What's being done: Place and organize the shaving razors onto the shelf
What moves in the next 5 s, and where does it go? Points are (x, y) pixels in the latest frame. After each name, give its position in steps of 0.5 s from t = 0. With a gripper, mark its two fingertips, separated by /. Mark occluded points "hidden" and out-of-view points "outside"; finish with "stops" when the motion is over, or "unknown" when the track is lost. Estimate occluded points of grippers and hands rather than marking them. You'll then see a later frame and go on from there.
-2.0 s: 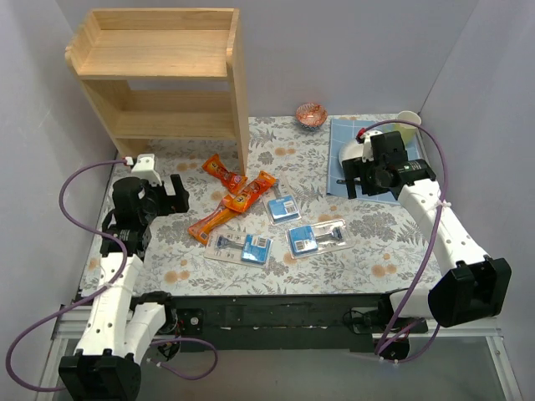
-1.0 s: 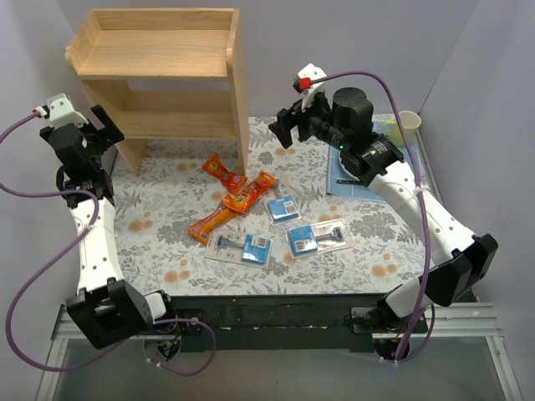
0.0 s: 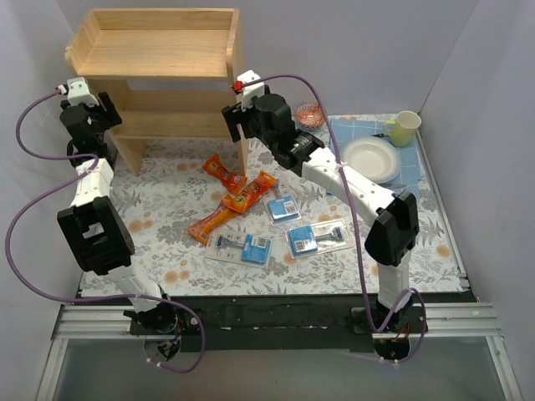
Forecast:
wooden shelf: (163, 84) (167, 84) (195, 83) (228, 83) (239, 86) stops
blue razor blister pack: (319, 238) (319, 238) (319, 238) (319, 241) (319, 241) (319, 240) (319, 240) (316, 234) (291, 196) (283, 174) (288, 171)
robot's left gripper: (89, 107)/(111, 103) (103, 105)/(111, 105) (135, 107)/(142, 107) (165, 104)/(171, 105) (170, 119)/(200, 125) (177, 175)/(206, 180) (188, 208)/(212, 207) (181, 203)/(205, 200) (205, 209)/(220, 206) (249, 190)/(259, 196) (274, 209)/(283, 213)
robot's right gripper: (228, 121)/(251, 107) (236, 106)/(239, 105) (269, 103)/(273, 102) (300, 102)/(306, 101) (309, 126)/(330, 117) (330, 226)/(337, 201) (328, 250)/(327, 234) (324, 241)/(323, 240) (304, 192)/(304, 192) (286, 176)/(286, 176) (288, 174)/(288, 174)

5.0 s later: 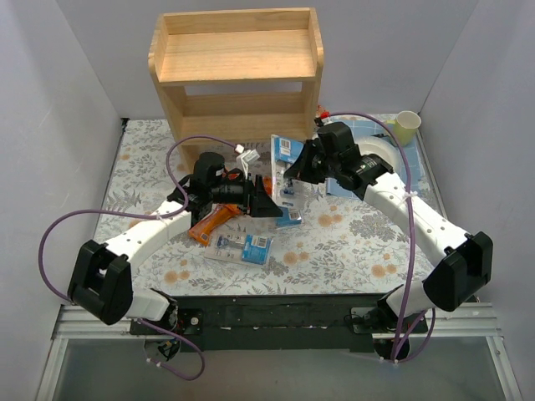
blue razor blister pack: (288, 171) (292, 172) (290, 156) (287, 135) (286, 116) (285, 112) (285, 112) stops
robot's left gripper: (274, 209)/(283, 213) (282, 203)/(286, 205) (280, 201)/(280, 201) (276, 169)/(276, 168) (277, 138)/(277, 137) (278, 135)/(278, 133) (277, 133)/(279, 127) (268, 129)/(276, 122) (262, 130)/(278, 129) (245, 139)/(255, 140) (249, 120)/(250, 120)
robot's right gripper: (288, 174)/(288, 174) (292, 176)/(292, 176) (294, 174)/(307, 172) (353, 178)/(370, 170) (372, 183)/(390, 176) (372, 185)/(389, 179) (371, 185)/(387, 179) (369, 184)/(385, 178) (366, 184)/(381, 178) (363, 187)/(378, 182) (362, 191)/(377, 186)

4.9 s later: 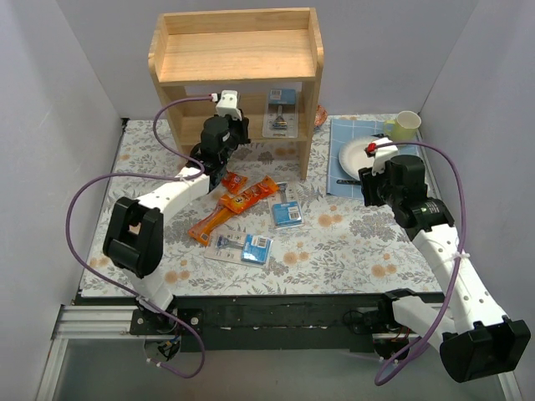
blue razor blister pack: (238, 248) (238, 248) (238, 248) (238, 248) (238, 248) (238, 248) (238, 248) (239, 248) (239, 248) (242, 247) (267, 249)
robot's left gripper: (247, 119)/(248, 119) (258, 109)/(260, 109) (272, 112)/(273, 112) (253, 127)/(268, 129) (221, 183)/(246, 194) (177, 188)/(205, 190) (167, 189)/(197, 188) (171, 191)/(200, 192) (175, 190)/(204, 192) (176, 184)/(204, 187) (197, 200)/(218, 208)
robot's right gripper: (362, 189)/(377, 184) (362, 189)/(375, 185) (361, 190)/(375, 186) (354, 190)/(369, 184) (291, 234)/(296, 218) (240, 253)/(242, 237) (226, 253)/(227, 242) (236, 259)/(234, 251) (235, 256)/(233, 246) (239, 247)/(238, 241) (271, 252)/(270, 250)

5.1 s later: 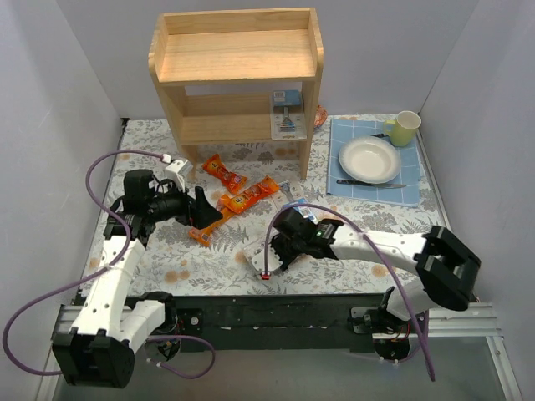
blue razor blister pack: (274, 249) (268, 227) (265, 221) (267, 214) (260, 157) (238, 127) (234, 122) (235, 122) (240, 125) (237, 128) (237, 129)
robot's left gripper: (204, 206)/(223, 214) (228, 221)/(239, 231) (234, 226)/(238, 229) (240, 227)/(241, 228) (235, 180)/(236, 180) (222, 146)/(223, 144) (222, 134)/(222, 132) (223, 139)/(224, 137) (227, 142)/(227, 140) (221, 149)/(222, 141) (214, 157)/(217, 135)
robot's right gripper: (275, 248)/(274, 246) (267, 232)/(266, 231) (262, 228)/(261, 226) (269, 223)/(263, 210) (332, 166)/(342, 144) (335, 173)/(344, 152) (333, 177)/(342, 157) (330, 179)/(338, 159) (325, 179)/(333, 159) (321, 179)/(329, 159) (313, 175)/(320, 156)

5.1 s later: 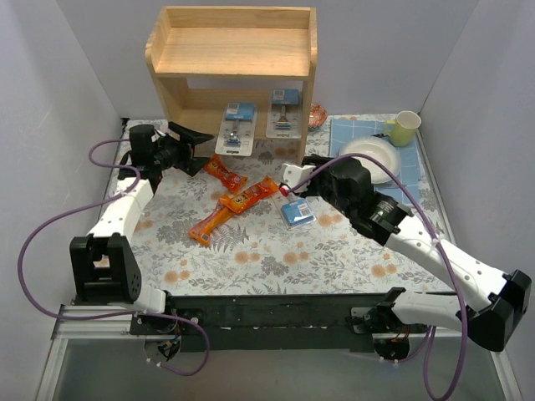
wooden shelf: (235, 83) (235, 83) (235, 83) (235, 83) (235, 83) (235, 83) (235, 83) (246, 86) (257, 89) stops
blue razor blister pack: (284, 114) (284, 114) (284, 114) (284, 114) (284, 114) (284, 114) (284, 114) (294, 116) (303, 119) stops
blue razor blister pack: (237, 129) (237, 129) (236, 128) (235, 123) (234, 114) (234, 113) (234, 113) (243, 117) (252, 122) stops
robot's left gripper: (209, 157)/(212, 137) (172, 180)/(172, 178) (166, 181)/(167, 179) (168, 189)/(169, 187) (170, 190)/(170, 188) (164, 169)/(173, 153) (163, 96)/(182, 94) (168, 90)/(176, 89) (181, 108)/(198, 108) (171, 153)/(200, 154) (164, 178)/(190, 173)
robot's right gripper: (306, 169)/(311, 156) (234, 170)/(234, 170) (235, 178)/(235, 178) (239, 156)/(239, 156) (234, 144)/(234, 144) (250, 171)/(253, 161) (302, 156)/(324, 137) (305, 120)/(330, 108) (318, 124)/(342, 113) (307, 191)/(320, 179) (282, 198)/(292, 190)

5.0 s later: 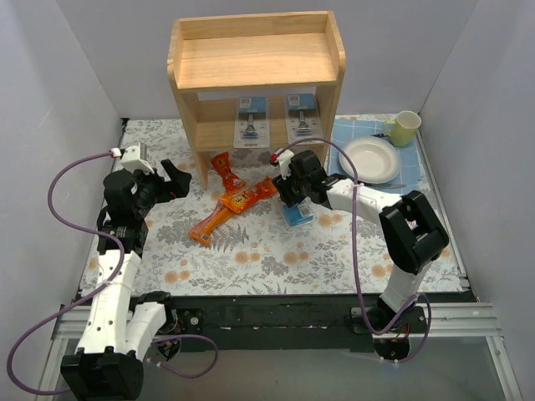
blue razor blister pack: (293, 203) (293, 206) (302, 230) (285, 238) (272, 226) (269, 221) (267, 217) (259, 208) (243, 186) (219, 149) (213, 134)
robot's left gripper: (164, 178)/(190, 173) (156, 177)/(181, 170) (191, 189)/(207, 189) (223, 196)/(232, 208) (236, 222)/(241, 237) (238, 225)/(244, 236) (241, 234)/(243, 239) (241, 238)/(242, 239) (223, 221)/(224, 222) (207, 176)/(208, 176) (204, 161)/(205, 160)
robot's right gripper: (282, 198)/(292, 190) (287, 201)/(291, 198) (299, 225)/(300, 223) (285, 243)/(283, 240) (274, 233)/(272, 231) (268, 226)/(265, 224) (265, 224)/(263, 222) (265, 223)/(260, 218) (292, 190)/(289, 175) stops

